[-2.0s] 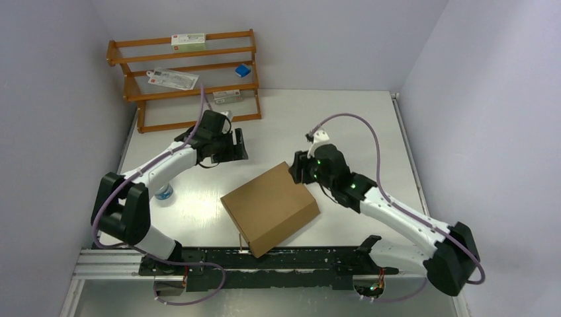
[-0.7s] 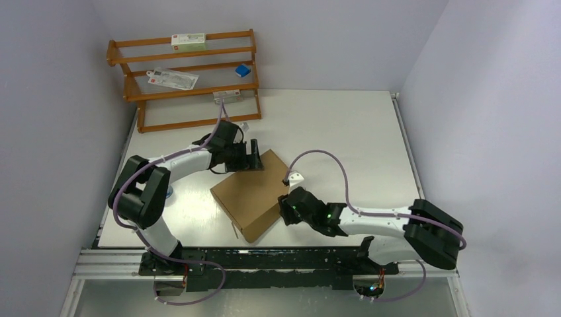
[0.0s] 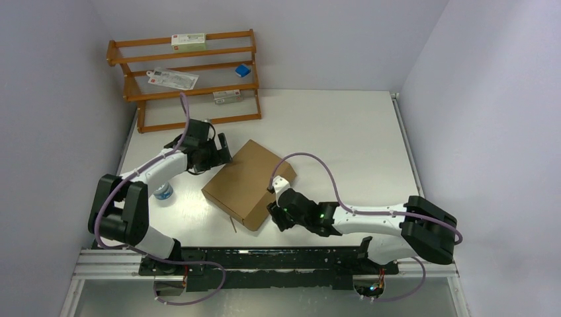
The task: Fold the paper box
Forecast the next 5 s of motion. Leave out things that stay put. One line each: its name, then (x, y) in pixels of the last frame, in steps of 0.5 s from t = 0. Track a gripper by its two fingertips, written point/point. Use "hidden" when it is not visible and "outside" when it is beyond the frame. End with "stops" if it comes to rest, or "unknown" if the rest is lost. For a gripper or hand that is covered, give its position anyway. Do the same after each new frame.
brown cardboard box: (250, 185) (250, 186) (248, 183) (246, 180) (247, 179) (249, 177) (248, 173) (247, 169) (253, 171) (260, 171) (260, 171)
robot's left gripper: (211, 168)/(232, 161) (210, 173)/(231, 165) (214, 176)/(233, 167) (212, 177)/(232, 168) (198, 179)/(219, 169) (207, 176)/(227, 167) (210, 178)/(226, 169) (213, 183)/(230, 175) (217, 184)/(236, 176) (224, 183)/(243, 176) (223, 183)/(242, 175)
robot's right gripper: (273, 218)/(282, 210) (262, 228)/(268, 221) (253, 225)/(260, 219) (261, 217)/(270, 210) (264, 223)/(270, 216) (252, 217)/(256, 213) (253, 213)/(258, 209) (256, 206)/(262, 202) (264, 210)/(270, 205) (266, 220)/(270, 215) (272, 214)/(277, 209)

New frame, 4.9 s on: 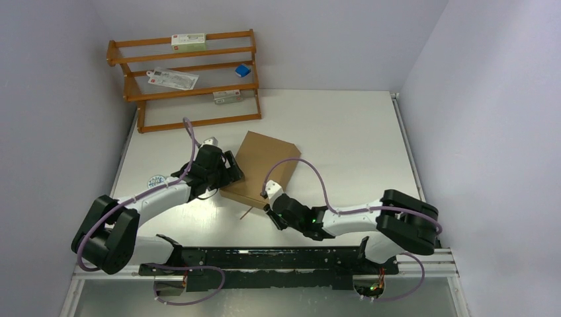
brown cardboard box: (260, 171) (260, 172) (257, 171) (257, 171) (259, 173) (255, 172) (251, 171) (249, 166) (246, 166) (247, 168) (253, 170)
robot's left gripper: (224, 183)/(242, 175) (224, 184)/(242, 176) (223, 185)/(241, 177) (226, 186)/(242, 178) (227, 190)/(246, 182) (209, 178)/(229, 167) (216, 144)/(235, 135) (228, 141)/(246, 133) (240, 138)/(256, 136) (249, 140)/(265, 141) (259, 139)/(275, 142)
robot's right gripper: (270, 215)/(274, 211) (267, 216)/(278, 208) (265, 211)/(271, 208) (267, 208)/(272, 206) (269, 212)/(280, 206) (275, 187)/(295, 179) (299, 157)/(312, 157) (290, 155)/(298, 154) (283, 155)/(289, 152) (283, 161)/(288, 158) (289, 168)/(295, 165)

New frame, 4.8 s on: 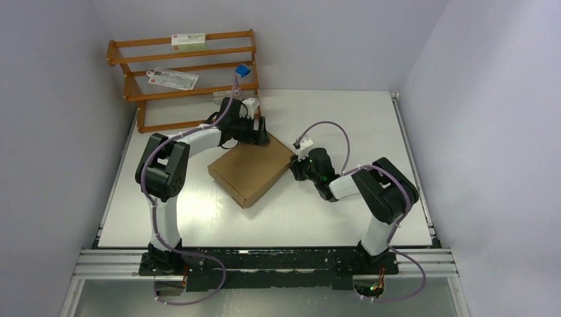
brown cardboard box: (252, 170) (257, 169) (261, 175) (265, 181) (266, 182) (266, 181) (263, 175) (259, 172) stops
robot's left gripper: (256, 141)/(272, 143) (265, 140)/(282, 144) (268, 147)/(285, 152) (247, 132)/(268, 134) (256, 142)/(274, 143) (270, 146)/(286, 147) (275, 141)/(289, 145) (270, 137)/(286, 142) (224, 117)/(247, 118) (190, 137)/(214, 130) (155, 152)/(185, 151)
robot's right gripper: (288, 166)/(294, 163) (291, 174)/(300, 171) (295, 168)/(307, 165) (303, 176)/(316, 174) (311, 177)/(320, 178) (308, 174)/(314, 175) (302, 177)/(306, 177) (307, 174)/(316, 174) (318, 160)/(342, 162) (333, 153)/(359, 157) (342, 151)/(369, 154)

